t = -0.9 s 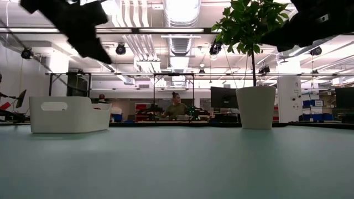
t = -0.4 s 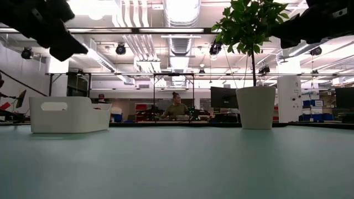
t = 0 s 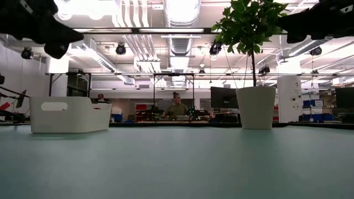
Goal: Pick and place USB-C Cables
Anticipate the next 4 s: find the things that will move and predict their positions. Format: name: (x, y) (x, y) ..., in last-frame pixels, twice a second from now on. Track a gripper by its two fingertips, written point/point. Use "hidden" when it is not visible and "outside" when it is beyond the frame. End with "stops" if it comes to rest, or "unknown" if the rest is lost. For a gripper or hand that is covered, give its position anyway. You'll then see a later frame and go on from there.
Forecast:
robot's left gripper: (85, 43)/(85, 43) (84, 64)/(84, 64) (88, 61)/(88, 61) (90, 70)/(90, 70) (91, 74)/(91, 74) (90, 78)/(90, 78) stops
robot's right gripper: (278, 15)/(278, 16) (291, 11)/(290, 12) (285, 33)/(284, 34) (275, 53)/(275, 53) stops

